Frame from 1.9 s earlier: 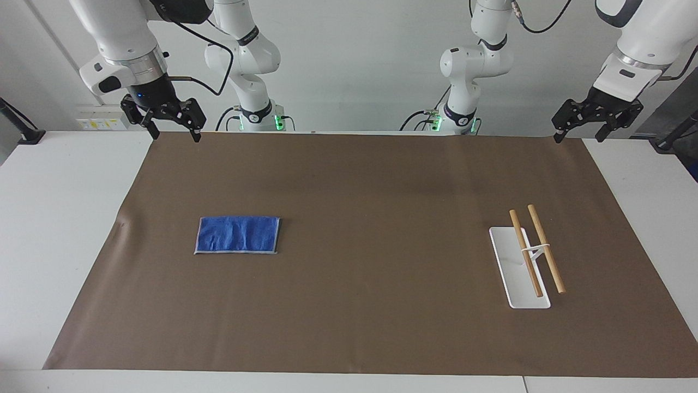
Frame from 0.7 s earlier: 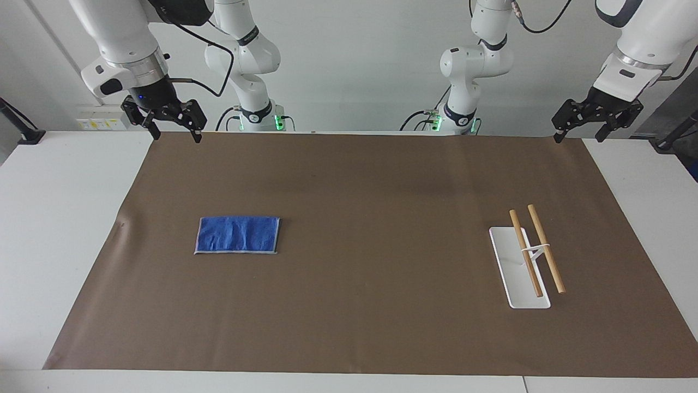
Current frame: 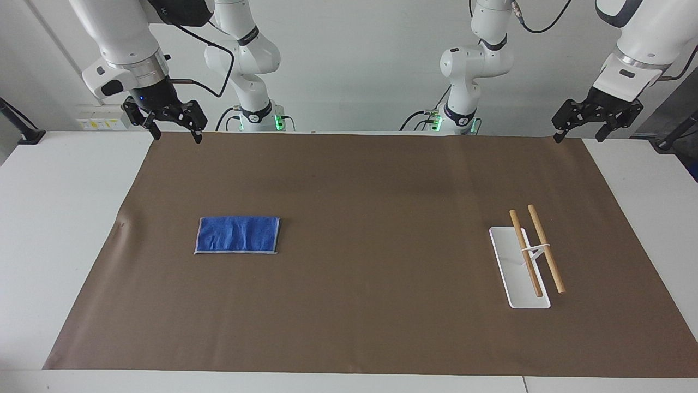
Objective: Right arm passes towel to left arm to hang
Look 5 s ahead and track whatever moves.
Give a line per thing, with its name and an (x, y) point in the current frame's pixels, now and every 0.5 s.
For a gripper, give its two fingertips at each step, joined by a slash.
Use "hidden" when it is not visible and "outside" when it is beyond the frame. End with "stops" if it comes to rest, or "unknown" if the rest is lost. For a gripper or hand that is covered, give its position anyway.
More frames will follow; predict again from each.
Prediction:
blue towel: (237, 235) (237, 235) (237, 235) (237, 235) (237, 235) (238, 236) (239, 237) (249, 240) (282, 231) (323, 216) (369, 191)
robot's left gripper: (560, 140)/(598, 139) (560, 140)/(598, 139) (560, 140)/(598, 139) (560, 140)/(598, 139) (560, 140)/(598, 139) (560, 140)/(598, 139) (560, 140)/(598, 139) (560, 140)/(598, 139) (560, 140)/(598, 139) (560, 140)/(598, 139) (545, 141)/(582, 142)
robot's right gripper: (160, 137)/(198, 140) (167, 165)/(204, 168) (201, 221)/(234, 222) (221, 235)/(251, 234) (215, 236)/(244, 236) (219, 237)/(246, 237) (230, 239)/(235, 239) (238, 239)/(240, 239) (262, 226)/(264, 226) (315, 211)/(317, 210) (361, 187)/(362, 187)

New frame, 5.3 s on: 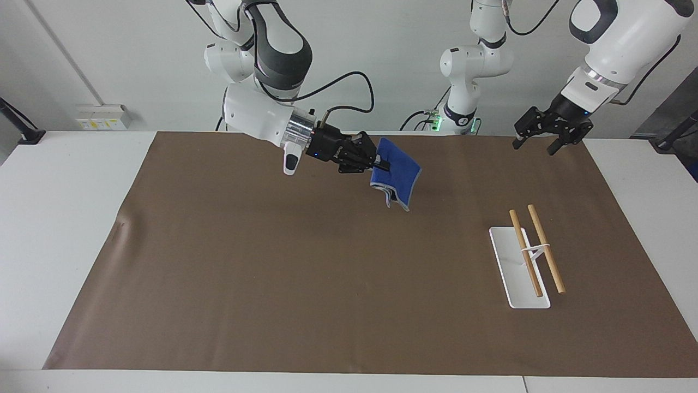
blue towel: (396, 172) (411, 160) (417, 157) (419, 155) (418, 156) (417, 159) (432, 168) (458, 179) (468, 184) (486, 202) (509, 223)
robot's left gripper: (518, 147)/(550, 152) (477, 149)/(500, 146) (449, 154)/(454, 138) (433, 163)/(429, 144) (430, 161)/(429, 158) (430, 160)/(430, 160) (443, 165)/(443, 164) (475, 173)/(475, 173) (482, 180)/(482, 180) (501, 201)/(501, 200) (529, 222)/(529, 222)
robot's right gripper: (387, 169)/(388, 168) (407, 154)/(408, 153) (413, 152)/(413, 151) (413, 152)/(414, 151) (412, 153)/(413, 152) (411, 154)/(412, 153) (374, 187)/(390, 171) (305, 220)/(336, 206) (256, 223)/(291, 218) (223, 198)/(260, 198) (179, 172)/(217, 175)

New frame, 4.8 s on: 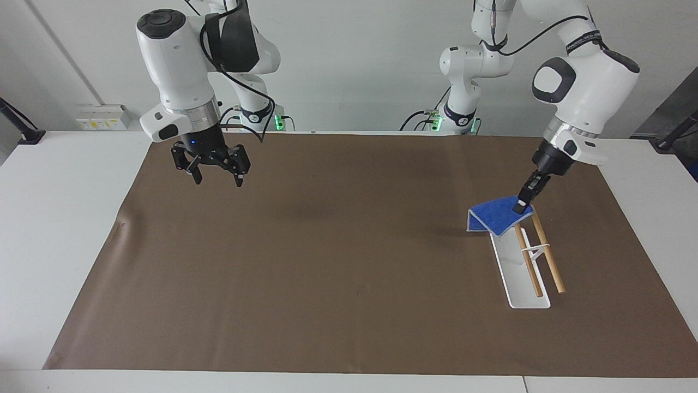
blue towel: (498, 215) (523, 235) (549, 243) (551, 244) (556, 243) (530, 255) stops
robot's left gripper: (518, 212)/(518, 212) (548, 232)/(548, 232) (582, 240)/(581, 239) (589, 241)/(588, 241) (600, 234)/(599, 234) (616, 237)/(586, 225) (617, 226)/(579, 208) (557, 204)/(540, 186) (507, 186)/(519, 172) (517, 172)/(544, 165) (535, 155)/(568, 152)
robot's right gripper: (201, 181)/(238, 184) (156, 146)/(195, 150) (142, 128)/(180, 133) (143, 127)/(181, 131) (146, 129)/(184, 133) stops

